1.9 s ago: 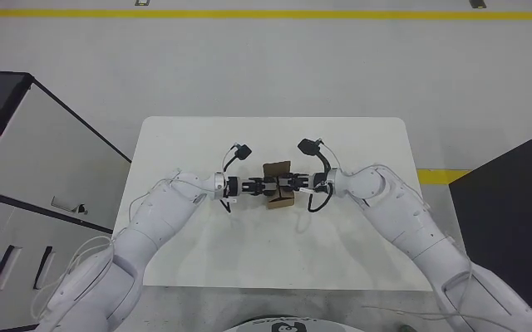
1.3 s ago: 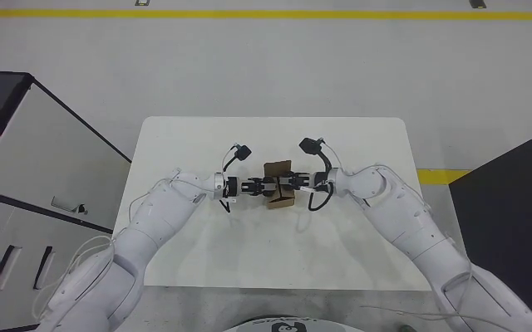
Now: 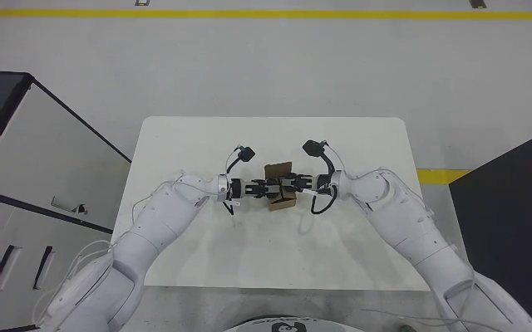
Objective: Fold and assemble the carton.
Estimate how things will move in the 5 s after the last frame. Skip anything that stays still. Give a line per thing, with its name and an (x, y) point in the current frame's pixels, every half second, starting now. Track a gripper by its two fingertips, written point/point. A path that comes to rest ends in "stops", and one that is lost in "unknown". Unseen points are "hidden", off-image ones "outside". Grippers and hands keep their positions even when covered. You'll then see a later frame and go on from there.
robot's left gripper: (280, 189)/(280, 189) (280, 190)/(280, 190) (278, 193)/(278, 193) (270, 196)/(275, 204) (275, 200)/(277, 212) (279, 212)/(281, 226) (277, 209)/(280, 222) (271, 197)/(274, 209) (276, 208)/(278, 222) (277, 204)/(280, 216) (268, 190)/(271, 200)
robot's right gripper: (282, 183)/(282, 183) (284, 182)/(284, 182) (292, 182)/(298, 183) (311, 170)/(309, 175) (309, 148)/(305, 155) (294, 143)/(291, 152) (285, 143)/(285, 153) (285, 148)/(286, 159) (292, 148)/(291, 158) (287, 150)/(287, 161) (288, 154)/(289, 166)

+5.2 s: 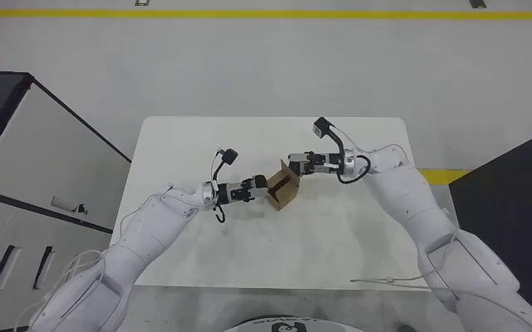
robot's left gripper: (266, 183)/(268, 193) (260, 182)/(262, 189) (262, 188)/(265, 192) (262, 180)/(264, 184) (257, 177)/(259, 180) (255, 182)/(259, 180) (245, 182)/(243, 174) (238, 182)/(235, 174) (223, 187)/(217, 180) (223, 187)/(218, 181) (228, 189)/(227, 184)
robot's right gripper: (288, 157)/(290, 169) (292, 157)/(293, 167) (287, 163)/(290, 173) (288, 164)/(291, 174) (288, 160)/(295, 166) (285, 165)/(297, 168) (294, 168)/(304, 172) (294, 168)/(304, 172) (294, 168)/(303, 172) (287, 177)/(307, 173) (289, 178)/(308, 176)

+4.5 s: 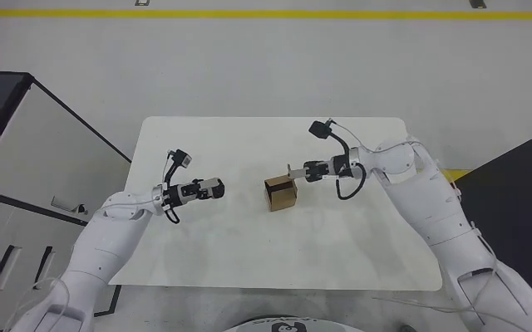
robot's left gripper: (223, 187)/(218, 181) (228, 189)/(227, 184) (252, 195)/(252, 195) (260, 198)/(260, 198) (267, 194)/(267, 194) stops
robot's right gripper: (287, 177)/(307, 173) (289, 178)/(308, 176) (290, 177)/(308, 177) (290, 176)/(307, 176) (290, 176)/(307, 176) (294, 171)/(314, 171) (289, 175)/(302, 173) (283, 178)/(294, 174) (286, 180)/(289, 178) (287, 180)/(287, 180) (281, 182)/(282, 182)

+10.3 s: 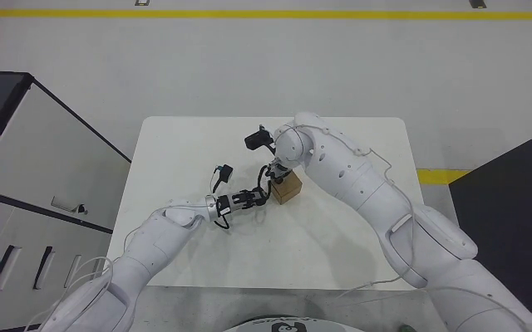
robot's left gripper: (267, 194)/(267, 194) (267, 194)/(267, 194) (267, 194)/(267, 194) (267, 194)/(267, 194) (267, 194)/(267, 194) (264, 195)/(268, 191) (249, 185)/(263, 194) (258, 178)/(276, 209) (257, 172)/(278, 208) (256, 169)/(280, 204) (258, 168)/(281, 204)
robot's right gripper: (273, 179)/(273, 179) (272, 179)/(272, 179) (271, 170)/(282, 168) (273, 168)/(296, 164) (328, 179)/(320, 178) (345, 176)/(329, 178) (345, 176)/(329, 178) (345, 176)/(329, 178) (345, 176)/(329, 178) (345, 176)/(329, 178) (364, 177)/(342, 182)

